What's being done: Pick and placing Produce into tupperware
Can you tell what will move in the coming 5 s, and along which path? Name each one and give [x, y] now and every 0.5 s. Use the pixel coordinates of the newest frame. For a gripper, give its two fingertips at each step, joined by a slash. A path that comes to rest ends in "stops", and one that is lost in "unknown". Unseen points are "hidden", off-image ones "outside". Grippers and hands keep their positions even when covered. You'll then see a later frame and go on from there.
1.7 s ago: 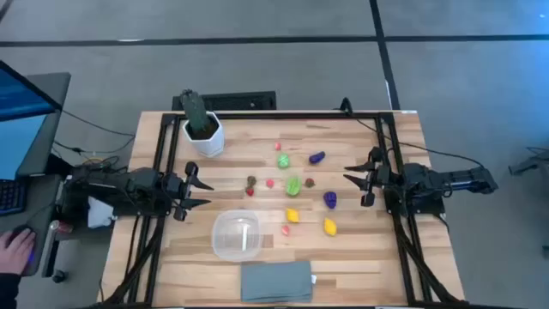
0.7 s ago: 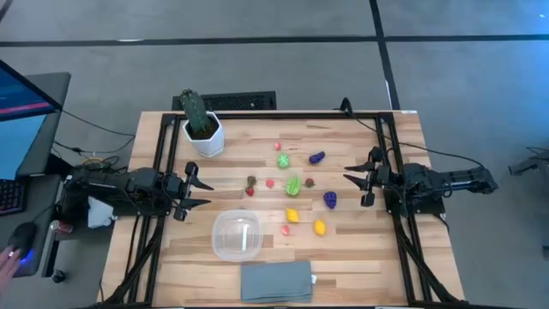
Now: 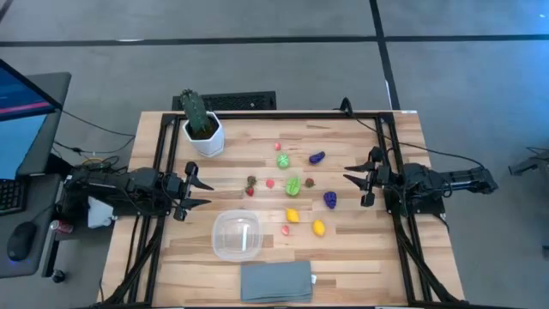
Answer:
yellow toy lemon: [318, 227] [324, 227] [329, 227] [331, 227] [329, 227] [323, 228] [318, 229] [320, 229] [324, 228] [328, 227] [331, 226]
robot's left gripper: [214, 190]/[211, 201] [214, 190]/[211, 201] [213, 190]/[211, 201] [214, 182]/[213, 191] [214, 177]/[213, 184] [213, 173]/[212, 178] [213, 174]/[212, 179] [213, 181]/[210, 186] [214, 176]/[211, 181] [223, 196]/[221, 203] [229, 204]/[227, 210]
robot's right gripper: [343, 175]/[345, 167] [343, 175]/[345, 167] [343, 175]/[345, 167] [343, 175]/[345, 167] [344, 174]/[345, 167] [346, 170]/[345, 168] [345, 171]/[344, 168] [350, 176]/[347, 171] [335, 167]/[334, 160] [332, 172]/[333, 165] [344, 187]/[347, 184]

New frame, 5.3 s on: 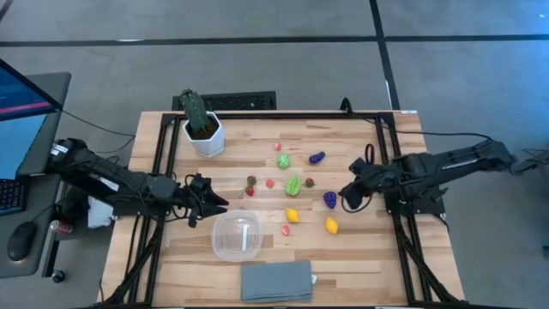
yellow toy lemon: [331, 226] [327, 227] [320, 229] [318, 227] [323, 227] [329, 227] [329, 227] [327, 227] [321, 228] [319, 228] [324, 228]
robot's right gripper: [336, 196]/[341, 191] [332, 198]/[343, 194] [326, 200]/[338, 194] [327, 200]/[339, 194] [325, 197]/[337, 191] [322, 194]/[340, 187] [324, 201]/[341, 193] [320, 197]/[338, 189] [320, 198]/[338, 191] [321, 202]/[338, 194] [321, 204]/[337, 196]

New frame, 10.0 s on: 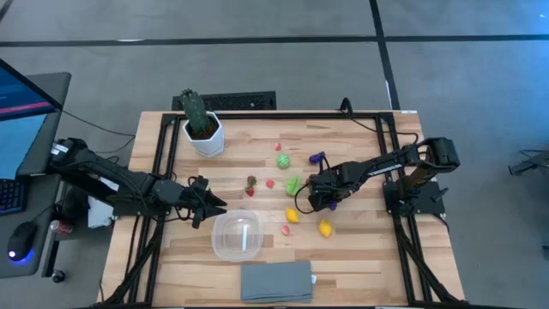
purple toy grapes: [331, 202] [327, 200] [323, 198] [323, 197] [323, 196] [316, 195] [301, 193] [289, 196] [275, 207] [256, 226] [244, 237]
robot's left gripper: [227, 205]/[227, 211] [227, 205]/[227, 211] [227, 205]/[227, 211] [227, 205]/[227, 211] [227, 205]/[227, 211] [227, 205]/[227, 211] [227, 205]/[227, 211] [227, 205]/[227, 211] [227, 209]/[226, 215] [224, 218]/[222, 224] [219, 226]/[216, 233]
robot's right gripper: [323, 203]/[335, 198] [317, 202]/[328, 196] [317, 201]/[325, 196] [316, 201]/[326, 196] [316, 201]/[326, 196] [313, 197]/[322, 192] [294, 190]/[301, 186] [287, 197]/[293, 192] [273, 212]/[277, 207] [250, 233]/[255, 227] [239, 240]/[244, 234]

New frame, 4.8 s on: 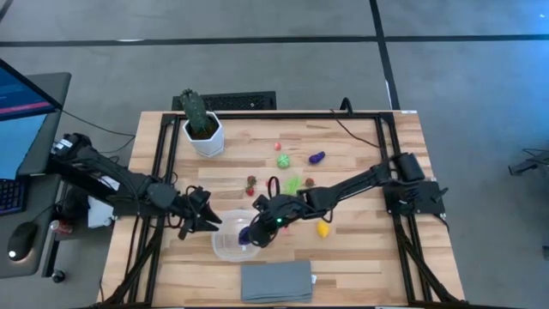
purple toy grapes: [245, 236] [241, 238] [241, 237] [242, 236] [242, 236] [235, 241] [225, 246] stops
robot's left gripper: [221, 224]/[218, 230] [217, 227]/[214, 234] [216, 229]/[212, 236] [216, 229]/[212, 235] [216, 229]/[212, 235] [216, 229]/[212, 235] [216, 229]/[213, 235] [223, 206]/[222, 212] [224, 191]/[226, 197] [233, 188]/[234, 197] [234, 177]/[235, 186]
robot's right gripper: [240, 240]/[245, 233] [238, 240]/[243, 234] [237, 239]/[243, 233] [238, 238]/[243, 232] [237, 238]/[242, 231] [237, 240]/[243, 231] [238, 241]/[243, 231] [263, 232]/[267, 218] [299, 205]/[305, 190] [308, 199]/[318, 188] [313, 209]/[325, 199]

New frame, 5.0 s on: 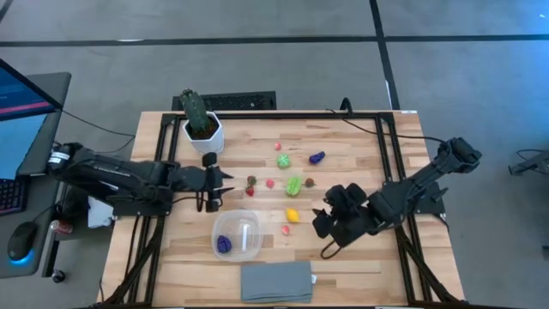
robot's left gripper: [234, 177]/[235, 186] [260, 167]/[260, 175] [282, 154]/[285, 161] [278, 146]/[283, 151] [276, 142]/[282, 147] [276, 136]/[283, 141] [274, 143]/[281, 148] stops
robot's right gripper: [313, 209]/[325, 199] [314, 214]/[326, 204] [319, 220]/[330, 211] [321, 221]/[332, 212] stops

